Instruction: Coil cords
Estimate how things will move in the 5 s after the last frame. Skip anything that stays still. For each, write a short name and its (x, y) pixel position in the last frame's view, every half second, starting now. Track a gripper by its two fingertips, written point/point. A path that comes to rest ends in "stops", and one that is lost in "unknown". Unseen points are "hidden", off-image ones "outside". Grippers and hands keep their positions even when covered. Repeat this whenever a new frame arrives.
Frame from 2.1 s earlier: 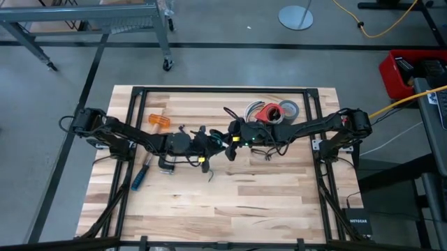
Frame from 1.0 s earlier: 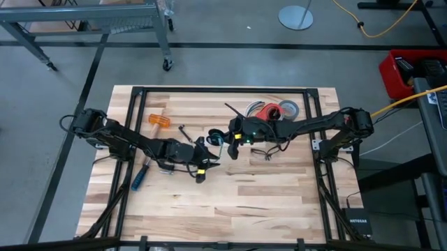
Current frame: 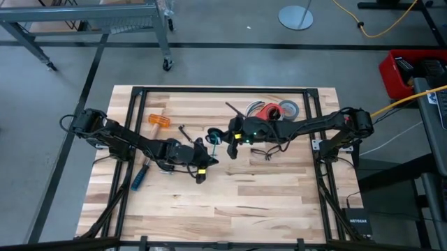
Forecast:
black spool of green wire: (214, 137) (210, 129) (211, 125) (214, 127) (216, 131) (218, 140) (219, 144) (220, 145) (222, 144) (225, 144) (230, 139)
robot's left gripper: (219, 162)/(219, 162) (218, 160)/(218, 160) (216, 160)/(216, 160) (216, 161)/(216, 161) (209, 165)/(210, 170) (214, 166)/(214, 170) (217, 169)/(217, 172) (215, 171)/(215, 174) (211, 167)/(211, 171) (214, 161)/(214, 164) (212, 159)/(213, 161)
robot's right gripper: (217, 136)/(217, 136) (211, 129)/(211, 128) (210, 126)/(210, 126) (211, 130)/(211, 130) (213, 130)/(213, 130) (216, 141)/(216, 141) (218, 142)/(218, 142) (221, 143)/(221, 143) (221, 141)/(221, 141) (224, 142)/(224, 142) (232, 137)/(232, 137)

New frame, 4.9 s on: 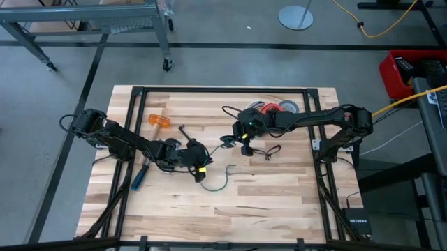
black spool of green wire: (228, 142) (235, 130) (235, 128) (237, 127) (237, 127) (235, 128) (228, 130) (218, 130) (213, 126) (218, 125) (221, 128)
robot's left gripper: (212, 160)/(213, 162) (202, 142)/(205, 147) (202, 135)/(205, 138) (209, 140)/(211, 144) (210, 141)/(212, 144) (211, 141)/(211, 141) (222, 137)/(222, 137) (223, 138)/(223, 138) (223, 140)/(223, 140) (217, 144)/(217, 144) (215, 146)/(215, 147)
robot's right gripper: (231, 139)/(231, 139) (236, 127)/(236, 127) (237, 125)/(237, 125) (241, 121)/(241, 121) (239, 123)/(239, 122) (238, 125)/(238, 125) (234, 130)/(234, 130) (219, 130)/(220, 130) (213, 125)/(213, 125) (219, 124)/(219, 124) (226, 132)/(226, 132)

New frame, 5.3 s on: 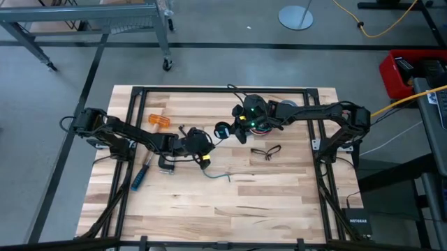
black spool of green wire: (222, 130) (222, 132) (229, 136) (234, 138) (234, 137) (234, 138) (234, 139) (229, 139) (223, 135) (217, 130) (214, 128)
robot's left gripper: (214, 146)/(215, 148) (215, 146)/(215, 147) (213, 146)/(213, 146) (218, 143)/(218, 143) (223, 140)/(223, 140) (220, 141)/(220, 141) (222, 139)/(222, 139) (223, 139)/(223, 139) (224, 139)/(225, 140) (223, 143)/(224, 144) (222, 144)/(222, 144)
robot's right gripper: (225, 132)/(225, 132) (224, 133)/(224, 133) (237, 141)/(237, 140) (238, 136)/(238, 136) (234, 135)/(234, 134) (237, 138)/(237, 138) (238, 137)/(238, 137) (230, 138)/(230, 138) (221, 132)/(221, 131) (216, 130)/(216, 129) (212, 128)/(212, 128)

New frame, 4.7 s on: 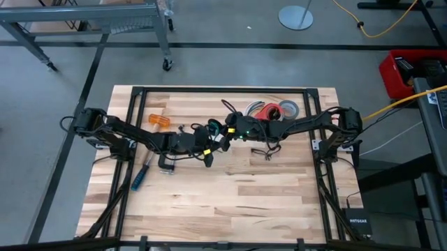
black spool of green wire: (214, 128) (213, 129) (212, 129) (213, 130) (222, 138) (231, 145) (233, 148) (232, 149) (232, 149) (231, 148) (228, 147)
robot's left gripper: (222, 145)/(223, 145) (222, 143)/(222, 143) (226, 144)/(226, 144) (220, 147)/(220, 147) (218, 148)/(218, 148) (217, 153)/(218, 153) (216, 155)/(216, 157) (218, 158)/(218, 161) (217, 161)/(218, 163) (225, 162)/(226, 168) (231, 160)/(232, 166)
robot's right gripper: (215, 128)/(215, 128) (211, 128)/(211, 128) (208, 125)/(208, 125) (214, 131)/(214, 131) (231, 145)/(231, 145) (235, 148)/(235, 148) (236, 150)/(236, 150) (235, 151)/(235, 151) (235, 151)/(235, 151) (234, 151)/(234, 151) (229, 150)/(229, 150)

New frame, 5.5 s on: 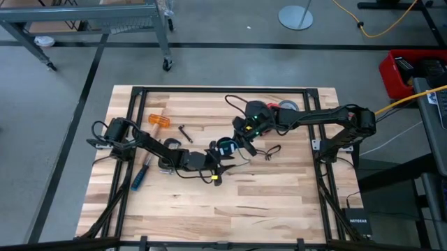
black spool of green wire: (226, 146) (222, 140) (221, 136) (221, 134) (221, 136) (221, 140) (231, 135) (248, 137) (256, 142) (251, 143) (246, 144)
robot's left gripper: (235, 159)/(236, 165) (236, 157)/(237, 164) (238, 152)/(240, 158) (245, 149)/(246, 156) (251, 151)/(252, 158) (252, 155)/(252, 157) (244, 164)/(244, 164) (240, 167)/(240, 167) (225, 153)/(225, 153) (223, 142)/(223, 142) (225, 141)/(225, 141)
robot's right gripper: (227, 149)/(227, 149) (220, 141)/(220, 141) (218, 137)/(218, 137) (218, 135)/(218, 135) (217, 135)/(217, 135) (218, 141)/(218, 141) (229, 136)/(229, 136) (249, 138)/(249, 138) (260, 143)/(260, 143) (257, 147)/(257, 147) (255, 143)/(255, 143)

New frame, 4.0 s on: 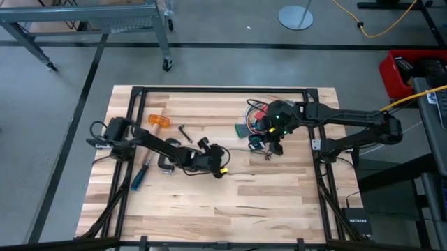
black spool of green wire: (256, 142) (251, 143) (246, 144) (240, 143) (235, 140) (230, 137) (232, 144) (238, 151) (243, 153) (245, 154) (241, 150)
robot's left gripper: (225, 153)/(225, 153) (223, 142)/(223, 142) (225, 141)/(225, 141) (231, 146)/(231, 146) (232, 149)/(232, 149) (227, 149)/(227, 149) (225, 150)/(226, 151) (225, 150)/(226, 152) (224, 151)/(224, 153) (224, 153)/(224, 155) (225, 147)/(225, 148)
robot's right gripper: (260, 143)/(260, 143) (257, 147)/(257, 147) (255, 143)/(255, 143) (240, 142)/(240, 142) (224, 133)/(224, 133) (223, 135)/(223, 135) (234, 149)/(234, 149) (242, 155)/(242, 155) (247, 157)/(247, 157) (250, 158)/(250, 158) (248, 149)/(248, 149)

